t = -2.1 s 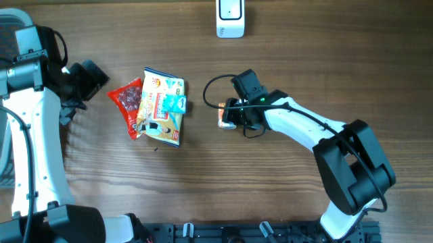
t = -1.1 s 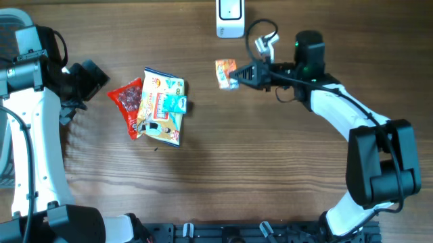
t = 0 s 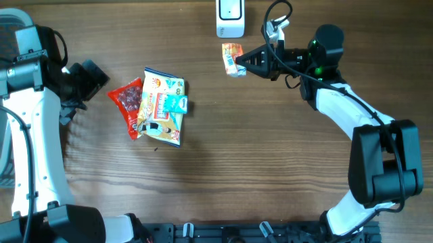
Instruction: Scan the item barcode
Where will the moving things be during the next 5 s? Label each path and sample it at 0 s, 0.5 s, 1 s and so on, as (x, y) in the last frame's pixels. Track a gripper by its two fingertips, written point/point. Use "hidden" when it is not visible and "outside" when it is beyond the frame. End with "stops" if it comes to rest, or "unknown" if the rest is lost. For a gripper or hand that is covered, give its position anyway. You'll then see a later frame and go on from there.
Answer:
small orange tissue pack: (233, 60) (235, 58) hidden hidden (248, 1) (340, 9) hidden hidden (432, 94) stops
robot's right gripper: (237, 62)/(237, 62) (240, 61)/(240, 61) (240, 1)/(241, 0) (234, 15)/(234, 15) outside outside outside (415, 84)/outside (272, 15)/(294, 20) (168, 95)/(191, 80) (175, 106)/(192, 93)

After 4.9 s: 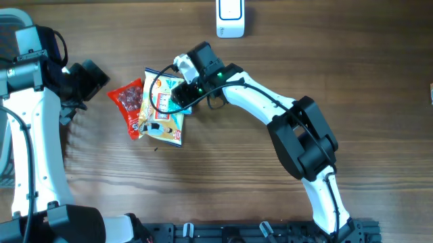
small teal tissue pack: (179, 105) hidden (181, 105) (182, 115) (190, 117) (193, 117) (193, 118) (224, 87) (246, 61) (250, 48) (250, 32)
robot's right gripper: (173, 101)/(189, 88) (176, 105)/(199, 91) (169, 102)/(182, 87) (180, 124)/(191, 114) (195, 109)/(206, 101) (191, 113)/(202, 110) (196, 116)/(197, 116) (231, 85)/(231, 85) (250, 66)/(250, 66) (250, 47)/(250, 47) (262, 27)/(262, 26)

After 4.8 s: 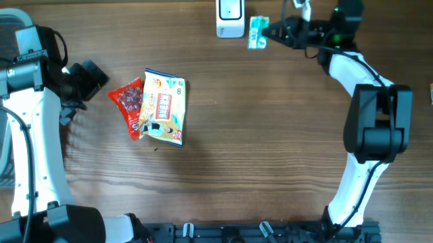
small teal tissue pack: (258, 32) (239, 32) (245, 24) (250, 16) hidden (238, 3) (241, 1) hidden (426, 70) (427, 62) hidden
robot's right gripper: (263, 33)/(263, 33) (245, 32)/(244, 32) (249, 30)/(249, 30) (256, 20)/(256, 20) (288, 24)/(289, 23) outside outside outside (402, 91)/outside outside (354, 56)/(360, 60)

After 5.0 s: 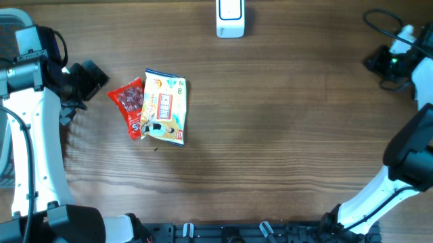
large pale yellow wipes packet: (162, 107) (163, 107) (165, 108) (167, 108) (170, 107) (186, 111) (215, 118) (219, 117) (228, 114) (223, 113) (219, 117)
robot's right gripper: (362, 59)/(369, 63) (200, 79)/(224, 74) (146, 125)/(167, 112) (203, 126)/(228, 120) (150, 104)/(168, 97) (182, 130)/(183, 130) (231, 116)/(240, 114) (188, 141)/(204, 114) (196, 126)/(210, 104) (209, 112)/(209, 112) (190, 101)/(190, 100)

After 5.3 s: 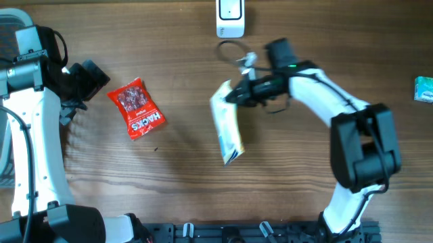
large pale yellow wipes packet: (227, 122) (275, 118) (264, 115) (265, 115) (266, 115) (253, 119) (250, 119) (250, 119) (250, 119) (251, 118) (257, 121)
robot's right gripper: (224, 101)/(224, 101) (283, 98)/(308, 111) (264, 110)/(270, 111) (236, 97)/(241, 96) (284, 84)/(284, 84) (229, 95)/(229, 95) (245, 86)/(245, 86) (235, 120)/(235, 120) (254, 103)/(254, 103) (265, 136)/(265, 136) (278, 104)/(304, 111)

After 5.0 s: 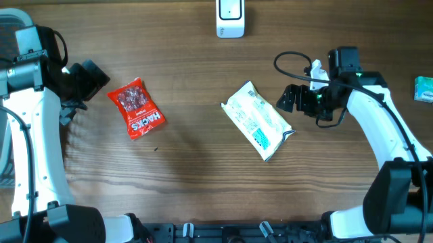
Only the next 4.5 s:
large pale yellow wipes packet: (257, 121) (257, 121) (246, 122) (246, 125) (245, 125) (245, 125) (245, 125) (248, 123) stops
robot's left gripper: (77, 109)/(104, 82) (77, 109)/(104, 82) (77, 109)/(104, 82) (77, 109)/(104, 82) (76, 106)/(103, 79) (135, 116)/(161, 96) (216, 135)/(223, 130) (231, 128)/(233, 126) stops
robot's right gripper: (278, 104)/(304, 111) (264, 114)/(285, 116) (263, 126)/(263, 126) (252, 119)/(265, 131) (250, 113)/(265, 128) (250, 112)/(265, 128) (249, 112)/(265, 128) (248, 112)/(264, 127) (248, 114)/(264, 128) (240, 127)/(249, 135)

